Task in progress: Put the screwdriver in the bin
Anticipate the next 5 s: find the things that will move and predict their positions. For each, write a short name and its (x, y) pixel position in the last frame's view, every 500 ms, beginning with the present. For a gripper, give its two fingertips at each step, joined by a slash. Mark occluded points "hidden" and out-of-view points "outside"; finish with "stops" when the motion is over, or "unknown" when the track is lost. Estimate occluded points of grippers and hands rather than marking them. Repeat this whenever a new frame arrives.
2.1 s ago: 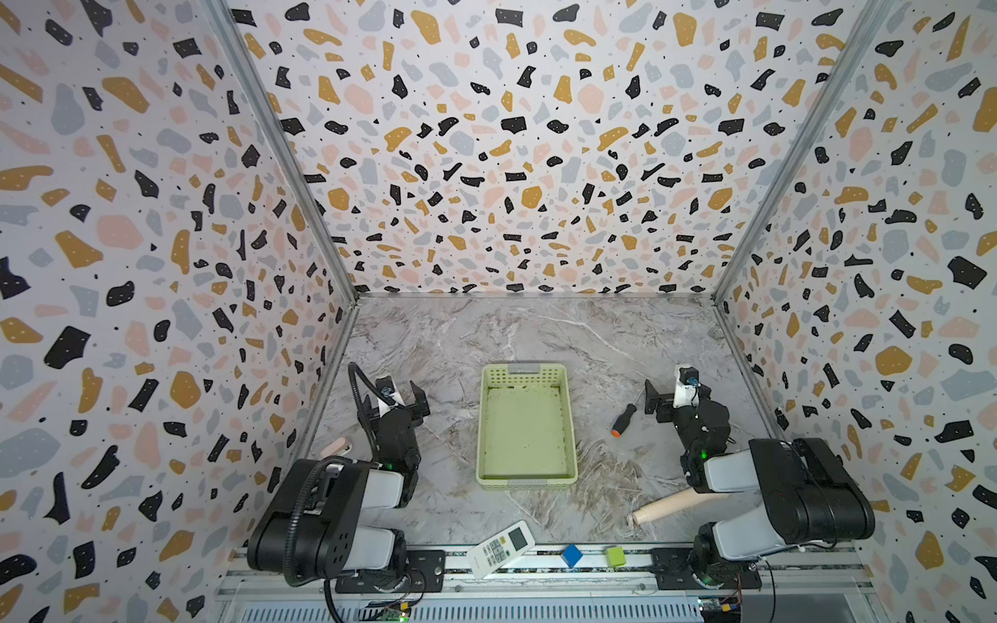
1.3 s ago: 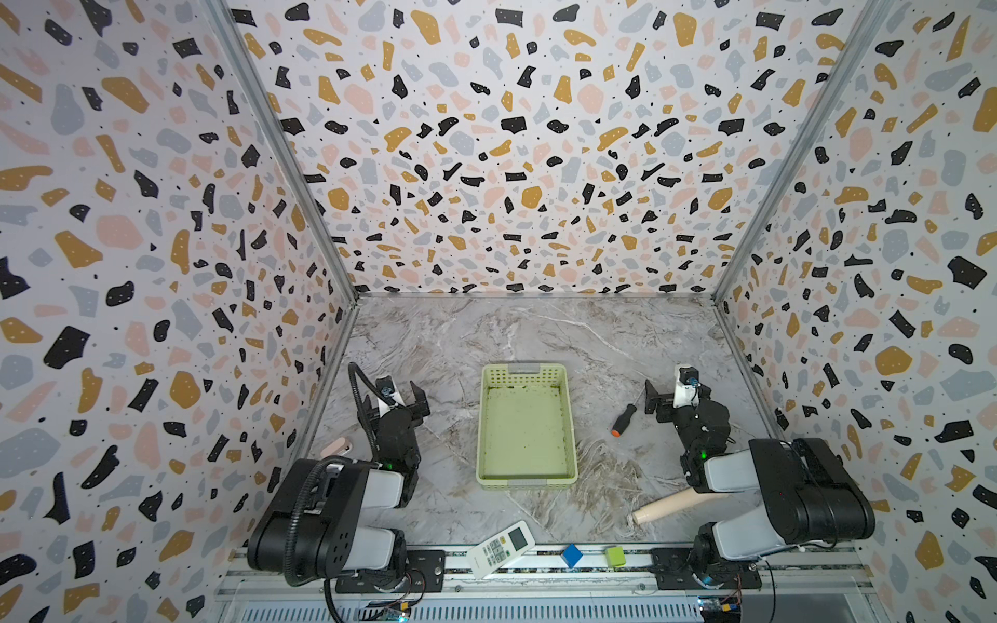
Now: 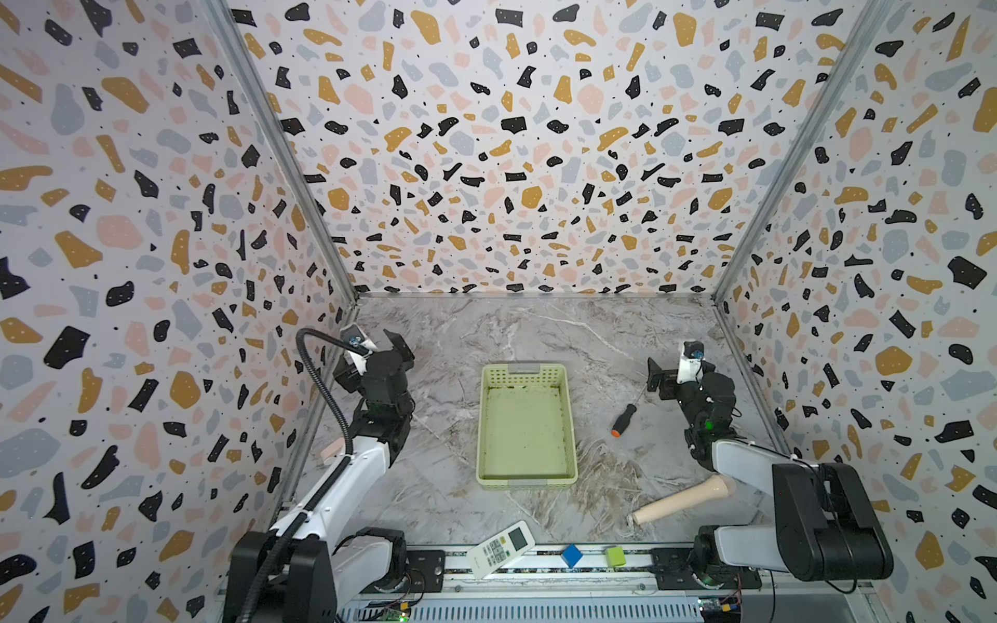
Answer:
black and orange screwdriver: (626, 414) (626, 414) (626, 414) (626, 414) (626, 414) (627, 414) (628, 414) (630, 414) (632, 412) (630, 396) (598, 372)
left gripper: (343, 352)/(385, 329) (371, 335)/(421, 326) (400, 327)/(448, 324) (414, 327)/(460, 326) stops
right gripper: (650, 357)/(693, 360) (653, 332)/(698, 332) (630, 359)/(671, 368) (613, 402)/(646, 420) (610, 412)/(641, 430) (609, 417)/(636, 431) (613, 419)/(633, 429) (618, 419)/(632, 426) (621, 417)/(634, 423) (619, 403)/(631, 408) (590, 388)/(603, 391)

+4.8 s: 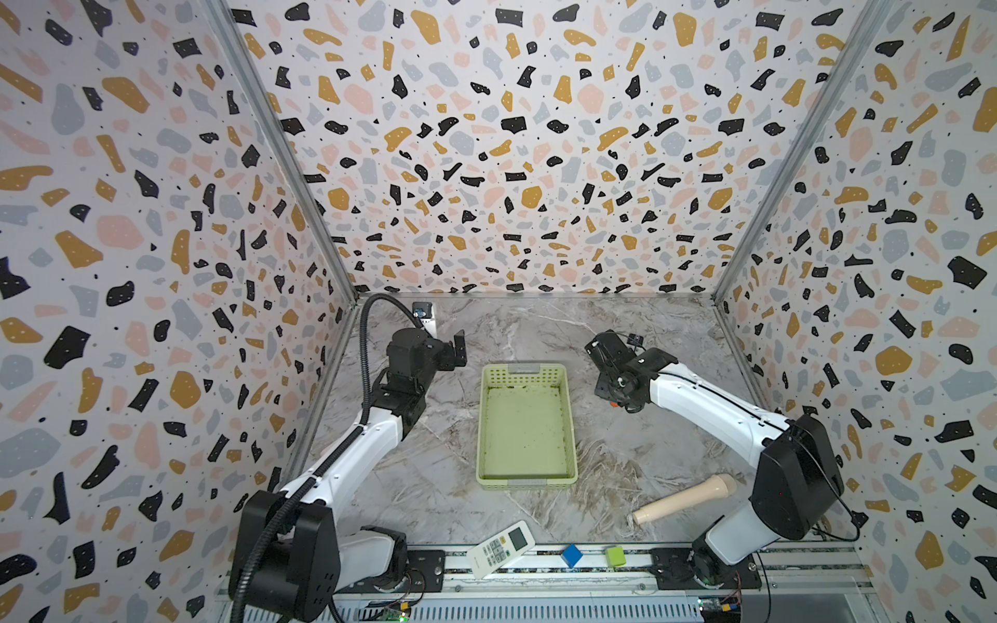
black and orange screwdriver: (625, 382) (569, 361) hidden (521, 429) stops
left gripper: (418, 330)/(463, 329) (418, 332)/(463, 330) (418, 332)/(463, 330) (418, 332)/(463, 330) (418, 332)/(463, 330) (418, 332)/(463, 330) (418, 332)/(463, 330) (414, 337)/(460, 335) (407, 343)/(455, 341) (391, 353)/(440, 351) (382, 371)/(429, 366)
right gripper: (614, 391)/(626, 396) (562, 385)/(576, 385) (517, 424)/(531, 422) (515, 444)/(530, 442) (511, 444)/(535, 441) (509, 433)/(544, 430) (514, 408)/(552, 407) (570, 382)/(610, 384) (614, 370)/(657, 372) (634, 369)/(679, 370) (659, 375)/(704, 379)

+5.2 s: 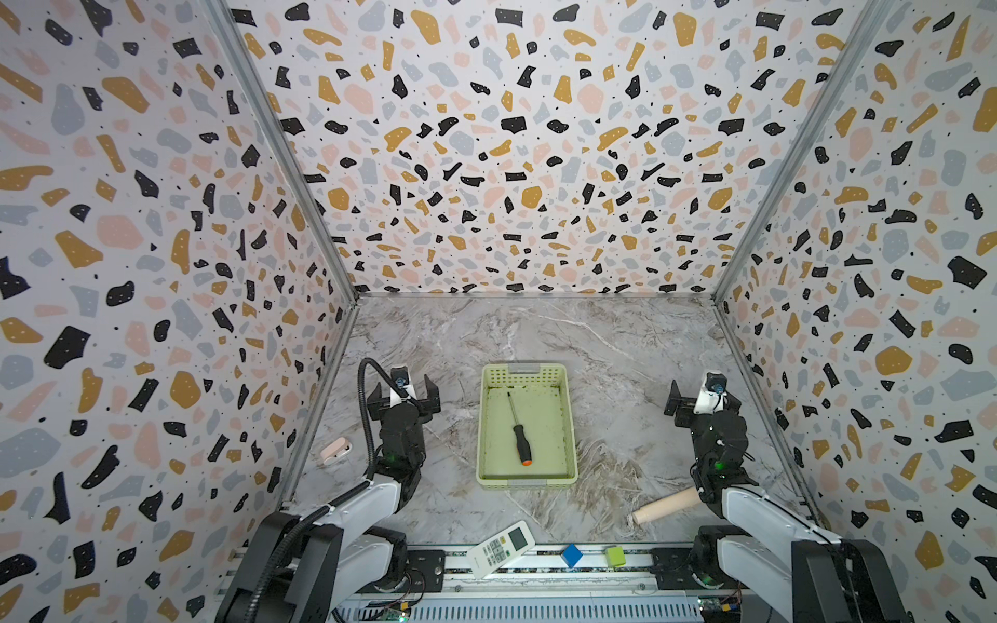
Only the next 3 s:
right gripper: (673, 378)/(718, 385) (652, 384)/(695, 387) stops

